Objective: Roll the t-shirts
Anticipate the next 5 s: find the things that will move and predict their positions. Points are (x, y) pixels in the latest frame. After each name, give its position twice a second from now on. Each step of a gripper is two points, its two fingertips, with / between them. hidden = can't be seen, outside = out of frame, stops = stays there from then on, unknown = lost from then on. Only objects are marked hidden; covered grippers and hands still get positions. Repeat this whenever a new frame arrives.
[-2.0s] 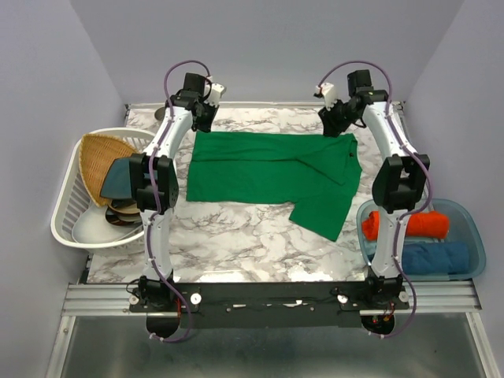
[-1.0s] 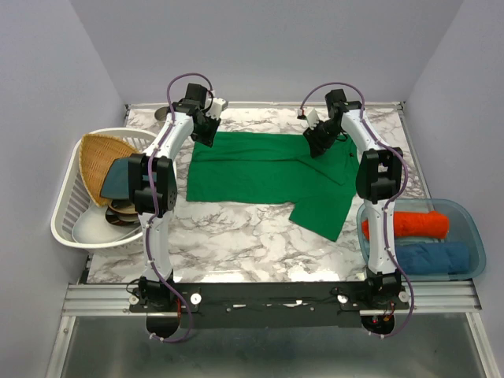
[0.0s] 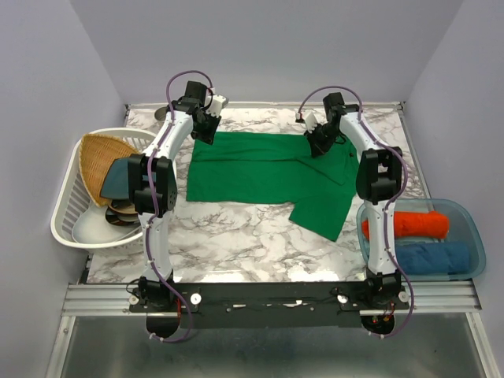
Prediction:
robot's left gripper: (208, 141)/(212, 143) (209, 147)/(213, 149) (208, 153)/(212, 155) (205, 151)/(208, 153) (202, 154)/(207, 157) (198, 144)/(210, 152) (195, 150)/(207, 157) (190, 163)/(203, 170) (191, 162)/(203, 169) (191, 162)/(203, 169) (196, 162)/(207, 171)
robot's right gripper: (311, 156)/(311, 156) (298, 162)/(298, 162) (291, 167)/(294, 164) (333, 147)/(333, 147) (337, 144)/(338, 144) (325, 209)/(324, 195) (338, 246)/(333, 237) (343, 240)/(338, 232) (339, 241)/(334, 233) (337, 244)/(332, 237) (331, 239)/(331, 239)

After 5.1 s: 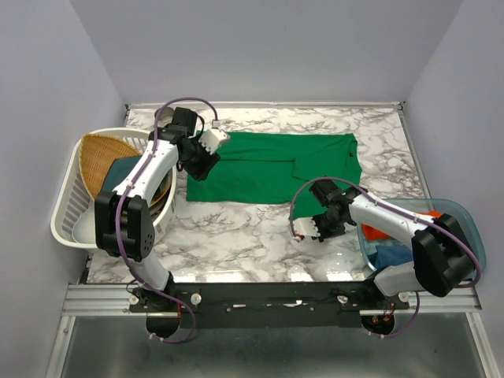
green t-shirt: (280, 174) (280, 173) (280, 172) (280, 172) (280, 172) (277, 168) (276, 162) (276, 158) stops
robot's left gripper: (197, 167)/(206, 178) (191, 185)/(190, 198) (190, 189)/(188, 195) (191, 198)/(189, 206) (191, 200)/(191, 200) (193, 189)/(193, 189) (194, 168)/(194, 168) (192, 163)/(192, 163) (193, 158)/(193, 158) (192, 154)/(192, 154) (192, 153)/(192, 153)
robot's right gripper: (328, 234)/(328, 234) (324, 220)/(324, 220) (324, 214)/(324, 214) (324, 213)/(324, 213) (324, 214)/(324, 214) (345, 183)/(345, 183) (351, 155)/(351, 155) (357, 149)/(357, 149) (353, 137)/(353, 137) (348, 134)/(348, 134) (347, 130)/(347, 130)

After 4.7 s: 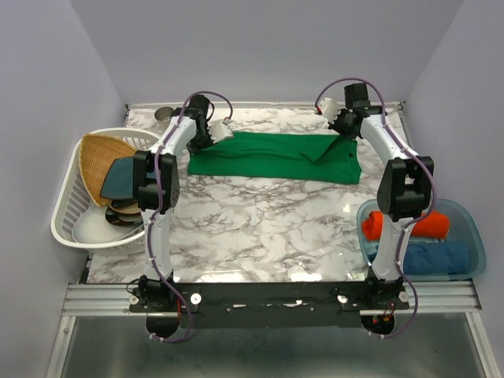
robot's left gripper: (192, 152)/(192, 152) (192, 151)/(193, 152) (189, 137)/(195, 144) (201, 164)/(201, 164) stops
robot's right gripper: (348, 134)/(348, 134) (346, 129)/(346, 129) (347, 136)/(353, 128) (354, 173)/(356, 170) (359, 177)/(360, 175) (356, 175)/(356, 174) (357, 181)/(357, 181) (367, 167)/(368, 166) (335, 154)/(337, 149) (316, 156)/(318, 153) (304, 128)/(307, 124)

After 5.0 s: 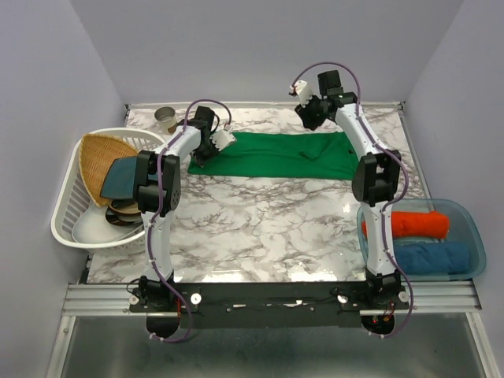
green t-shirt: (276, 155) (276, 155) (276, 155) (276, 155) (276, 155) (276, 155) (276, 155) (276, 157) (276, 158) (273, 169) (268, 184)
robot's left gripper: (200, 166)/(200, 166) (199, 165)/(200, 166) (199, 165)/(200, 166) (199, 165)/(200, 166) (199, 165)/(200, 166) (200, 166)/(201, 167) (202, 161)/(202, 161) (200, 172)/(200, 172) (202, 176)/(202, 176) (200, 180)/(200, 180) (216, 227)/(216, 227)
robot's right gripper: (303, 127)/(308, 121) (308, 162)/(311, 151) (308, 159)/(311, 149) (311, 157)/(313, 151) (300, 142)/(302, 134) (301, 118)/(306, 108) (318, 145)/(318, 145) (317, 143)/(318, 140) (319, 140)/(319, 140) (323, 148)/(323, 148) (304, 135)/(304, 135)

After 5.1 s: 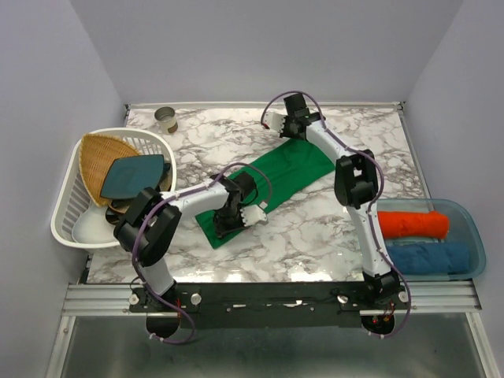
green t-shirt: (267, 187) (269, 186) (273, 186) (273, 192) (269, 196) (266, 199) stops
robot's left gripper: (221, 238)/(221, 238) (229, 223)/(229, 223) (226, 228)/(226, 228) (250, 246)/(250, 246) (269, 260)/(269, 260) (255, 195)/(261, 206) (245, 143)/(261, 144) (258, 162)/(267, 160) (259, 161)/(268, 159) (258, 161)/(267, 158) (260, 159)/(263, 158)
robot's right gripper: (298, 132)/(298, 132) (305, 132)/(305, 132) (317, 163)/(317, 163) (310, 158)/(310, 158) (287, 151)/(287, 151) (282, 123)/(288, 116) (292, 127)/(304, 119) (298, 138)/(305, 133) stops

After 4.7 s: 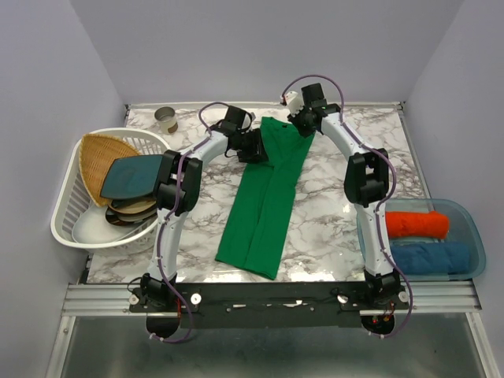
green t-shirt: (266, 199) (266, 199) (266, 199) (266, 199) (266, 199) (267, 199) (268, 197) (271, 194) (275, 191) stops
robot's left gripper: (256, 161)/(267, 158) (265, 157)/(265, 157) (266, 160)/(266, 160) (257, 160)/(257, 160) (250, 165)/(250, 165) (269, 220)/(269, 220) (279, 233)/(279, 233) (295, 222)/(295, 222) (279, 150)/(291, 162) (232, 220)/(249, 218) (231, 256)/(243, 252)
robot's right gripper: (299, 134)/(302, 132) (301, 141)/(303, 139) (303, 140)/(304, 138) (303, 140)/(305, 138) (303, 137)/(304, 136) (305, 136)/(305, 136) (302, 134)/(302, 134) (292, 119)/(292, 119) (314, 74)/(336, 54) (304, 206)/(322, 201) (304, 261)/(318, 267)

